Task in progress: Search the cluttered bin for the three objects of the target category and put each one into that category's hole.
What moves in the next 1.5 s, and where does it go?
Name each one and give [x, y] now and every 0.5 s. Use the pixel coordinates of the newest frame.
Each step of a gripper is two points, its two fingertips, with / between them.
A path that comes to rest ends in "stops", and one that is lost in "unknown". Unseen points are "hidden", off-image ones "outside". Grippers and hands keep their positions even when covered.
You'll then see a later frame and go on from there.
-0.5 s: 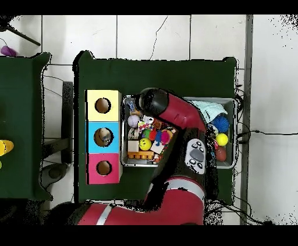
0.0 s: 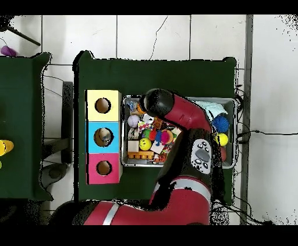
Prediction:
gripper: [164, 97]/[165, 106] [146, 97]/[148, 106] [130, 99]/[133, 107] [139, 100]/[142, 109]

